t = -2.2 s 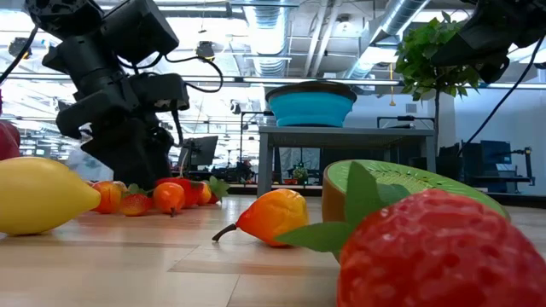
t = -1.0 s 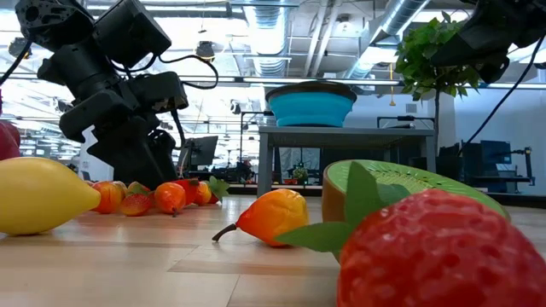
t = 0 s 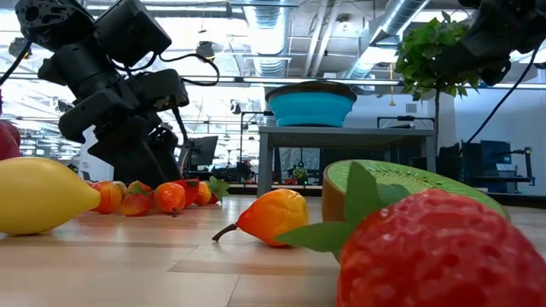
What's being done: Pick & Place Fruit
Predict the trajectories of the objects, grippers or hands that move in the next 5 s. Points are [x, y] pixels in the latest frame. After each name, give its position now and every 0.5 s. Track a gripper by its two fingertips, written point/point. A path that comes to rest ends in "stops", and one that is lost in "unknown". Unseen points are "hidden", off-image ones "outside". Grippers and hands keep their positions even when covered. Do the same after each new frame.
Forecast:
red toy pepper: [182, 192] [183, 193] [183, 193] [183, 193] [211, 159] [293, 44] [297, 24] [293, 51] hidden hidden hidden
robot's left gripper: [183, 191]/[167, 192] [187, 203]/[174, 205] [193, 199]/[181, 200] [192, 199]/[180, 199] [228, 165]/[224, 157] [306, 53]/[313, 32] [299, 31]/[310, 18] [297, 73]/[309, 65] [294, 88]/[309, 81] [296, 71]/[309, 60] [261, 21]/[267, 0]
robot's right gripper: [435, 71]/[435, 71] [435, 72]/[435, 72] [435, 72]/[435, 72] [434, 71]/[434, 71] [434, 71]/[434, 71] [435, 72]/[435, 72] [432, 73]/[432, 73] [416, 82]/[416, 82] [414, 83]/[414, 83] [417, 82]/[417, 82] [422, 79]/[422, 79]

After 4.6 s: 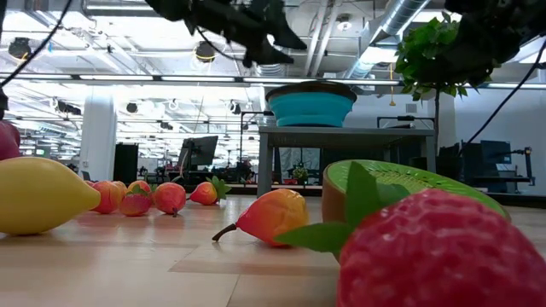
robot's left gripper: [295, 60]/[307, 48] [247, 21]/outside [197, 102]/[201, 81] [206, 106]/[209, 84] [240, 76]/[241, 60] [213, 131]/[217, 128] [209, 146]/[221, 138] [186, 172]/[201, 163] [201, 205]/[215, 201] [210, 201]/[223, 200] [211, 201]/[223, 200]
robot's right gripper: [419, 81]/[419, 81] [422, 80]/[422, 80] [422, 80]/[422, 80] [421, 78]/[421, 78] [423, 79]/[423, 79] [428, 84]/[428, 84] [429, 88]/[429, 88] [432, 92]/[432, 92] [433, 95]/[433, 95] stops

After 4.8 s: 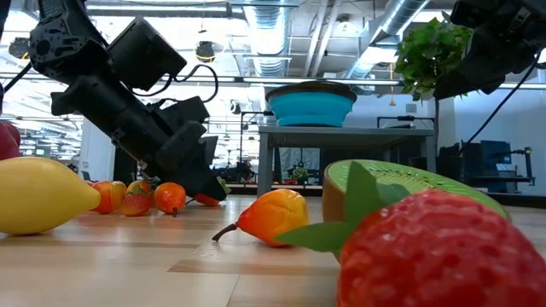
small red-yellow pear: [207, 194] [207, 194] [207, 194] [207, 194] [215, 185] [235, 160] [279, 84] [274, 17] [278, 40] hidden hidden
robot's left gripper: [210, 201]/[224, 200] [212, 202]/[221, 201] [214, 202]/[220, 201] [214, 202]/[220, 201] [214, 202]/[221, 201] [243, 167]/[251, 160] [291, 89]/[298, 76] [280, 6]/outside [285, 43]/[293, 38] [286, 69]/[294, 66] [287, 71]/[299, 62]
robot's right gripper: [435, 98]/[435, 98] [435, 98]/[435, 98] [435, 98]/[435, 98] [435, 99]/[435, 99] [437, 101]/[437, 101] [438, 104]/[438, 104] [439, 105]/[439, 105] [441, 107]/[441, 107] [437, 109]/[437, 109] [431, 112]/[431, 112] [429, 113]/[429, 113]

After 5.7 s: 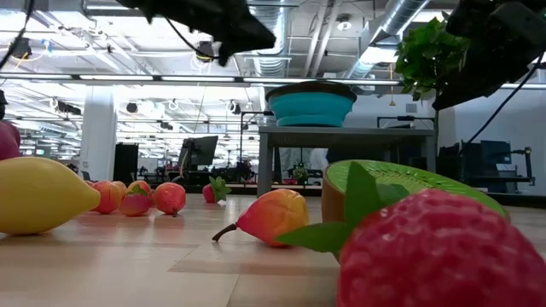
robot's left gripper: [275, 45]/[277, 40] [243, 33]/[243, 30] [215, 113]/[215, 112] [193, 144]/[194, 142] [191, 151]/[193, 137] [193, 163]/[196, 156] [203, 191]/[209, 194] [214, 193]/[222, 193] [213, 195]/[220, 196] [212, 198]/[216, 199] [213, 199]/[215, 199]
robot's right gripper: [434, 109]/[434, 109] [431, 106]/[431, 106] [428, 102]/[428, 102] [427, 100]/[427, 100] stops

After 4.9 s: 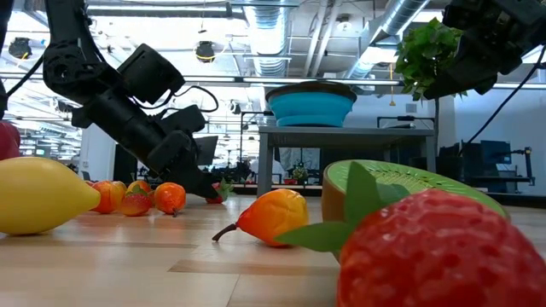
small leafy strawberry: [218, 192] [218, 192] [218, 192] [218, 193] [218, 193] [218, 193] [218, 193] [222, 185] [242, 147] [248, 78] [254, 23]
robot's left gripper: [213, 199]/[215, 199] [213, 198]/[215, 199] [217, 192]/[222, 193] [219, 195]/[223, 195] [226, 203]/[231, 205] [220, 203]/[223, 203] [221, 202]/[223, 202] [224, 200]/[226, 199] [252, 153]/[252, 146] [267, 62]/[266, 49] [264, 30]/[264, 17]

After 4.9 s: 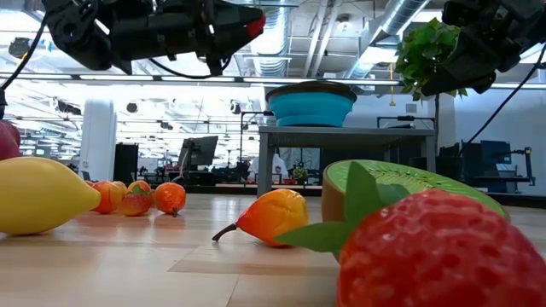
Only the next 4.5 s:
small leafy strawberry: [253, 24] [260, 17] [275, 7] [279, 9] [287, 21] hidden hidden hidden hidden hidden
robot's left gripper: [264, 28]/[263, 15] [272, 21]/[272, 8] [285, 13]/[288, 0] [288, 16]/[291, 5] [295, 28]/[301, 18] [304, 66]/[310, 60] [300, 76]/[309, 68] [300, 76]/[310, 68] [305, 72]/[308, 69] [313, 63]/[313, 63]
robot's right gripper: [423, 94]/[423, 94] [423, 94]/[423, 94] [423, 94]/[423, 94] [423, 95]/[423, 95] [423, 95]/[423, 95] [425, 94]/[425, 94] [426, 96]/[426, 96] [428, 94]/[428, 94] [416, 66]/[416, 66] [415, 81]/[415, 81]

